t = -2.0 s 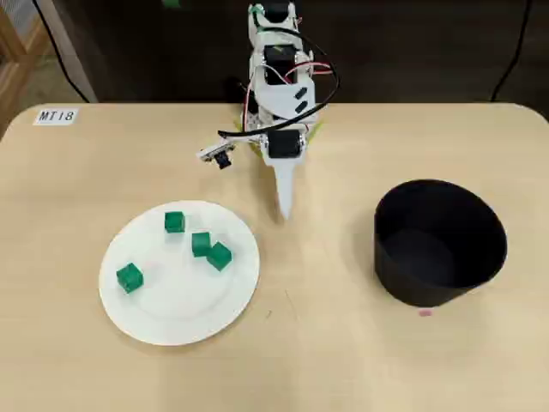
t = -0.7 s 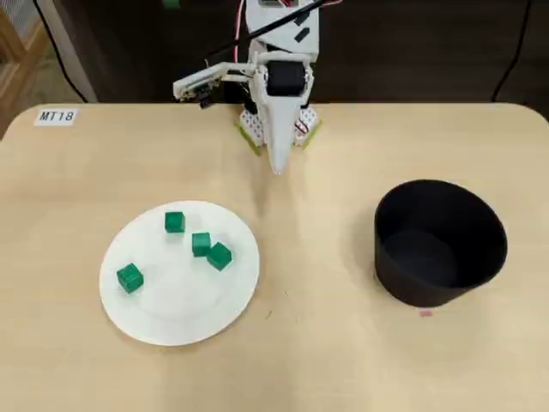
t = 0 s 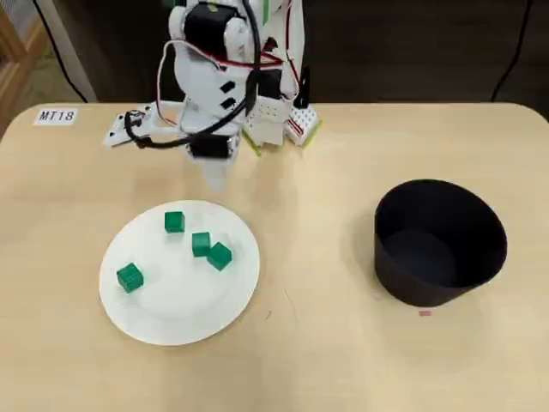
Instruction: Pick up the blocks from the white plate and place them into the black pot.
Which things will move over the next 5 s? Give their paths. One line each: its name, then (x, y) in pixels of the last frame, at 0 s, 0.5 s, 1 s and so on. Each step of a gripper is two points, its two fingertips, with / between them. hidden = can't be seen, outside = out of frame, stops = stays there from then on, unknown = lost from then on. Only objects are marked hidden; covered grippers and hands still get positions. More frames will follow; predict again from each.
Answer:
green cube: (130, 277) (130, 277) (130, 277) (130, 277) (130, 277) (130, 277) (128, 280) (174, 277) (300, 244) (428, 200) (451, 229)
gripper: (219, 190)/(219, 190) (205, 190)/(205, 190) (176, 230)/(176, 230) (157, 250)/(129, 276) (154, 251)/(119, 279) (142, 269)/(109, 292) (140, 281)/(127, 290) (132, 291)/(120, 301) (315, 237)/(322, 248) (451, 187)/(467, 192) (445, 218)/(459, 223)

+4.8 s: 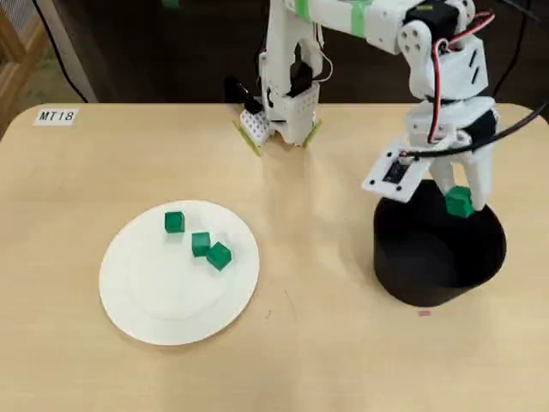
green cube: (460, 202) (441, 259) (448, 264) (453, 267) stops
gripper: (458, 204)/(473, 208) (439, 222)/(481, 237) (367, 221)/(367, 221) (205, 199)/(205, 199) (202, 203)/(202, 203) (172, 193)/(172, 193) (170, 205)/(170, 205) (172, 212)/(164, 239) (174, 203)/(163, 234) (182, 210)/(173, 242) (179, 213)/(168, 241)

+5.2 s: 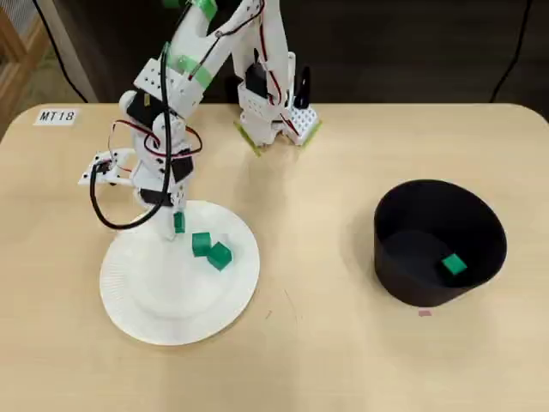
green cube: (174, 222) (163, 231) (236, 231) (360, 190) (437, 170) (426, 199) (428, 214) (427, 257) (425, 278) stops
gripper: (180, 215)/(171, 235) (175, 222)/(170, 233) (191, 255)/(184, 260) (374, 193)/(377, 197) (449, 173)/(459, 173) (424, 209)/(435, 212) (420, 219)/(433, 223) (441, 221)/(481, 231) (379, 211)/(379, 211) (214, 181)/(214, 181) (228, 198)/(228, 198)

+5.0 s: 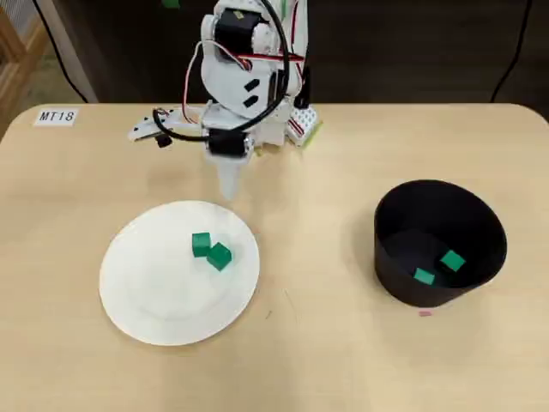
green cube: (424, 278) (424, 278) (424, 278) (424, 278) (424, 278) (424, 278) (424, 278) (424, 278) (424, 278) (421, 278) (409, 277)
green cube: (219, 256) (219, 256) (219, 256) (219, 256) (216, 260) (209, 268) (239, 263) (386, 210) (457, 188) (471, 220) (452, 276)
gripper: (228, 198)/(228, 198) (240, 214)/(228, 231) (224, 228)/(198, 255) (225, 243)/(198, 273) (224, 252)/(197, 282) (214, 262)/(205, 271) (228, 275)/(222, 283) (401, 200)/(413, 202) (445, 189)/(460, 192) (457, 216)/(471, 218) (442, 224)/(461, 228)

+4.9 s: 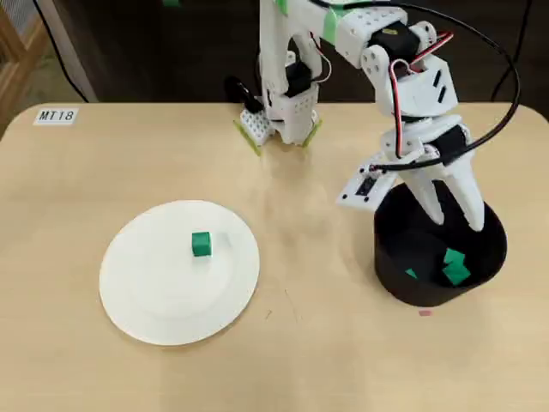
green cube: (456, 274) (440, 282) stops
green cube: (201, 245) (201, 245) (201, 245) (201, 245) (201, 245) (201, 245) (201, 245) (201, 245) (201, 249) (232, 253) (290, 242)
gripper: (443, 225)/(477, 232) (313, 223)/(313, 223) (213, 199)/(213, 199) (207, 200)/(207, 200) (206, 209)/(206, 209) (199, 225)/(199, 256) (201, 224)/(197, 259) (204, 231)/(200, 264) (203, 240)/(201, 252) (201, 261)/(197, 271) (420, 188)/(432, 192)

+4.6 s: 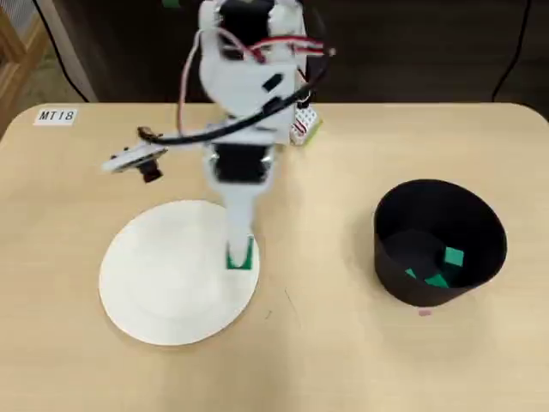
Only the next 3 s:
green cube: (239, 254) (302, 239) (365, 224) (417, 221) (422, 255) (419, 251) (419, 251)
gripper: (236, 253)/(235, 262) (435, 171)/(448, 174) (405, 206)/(415, 208) (410, 214)/(426, 219) (409, 209)/(410, 209) (251, 181)/(251, 181) (269, 184)/(269, 184)

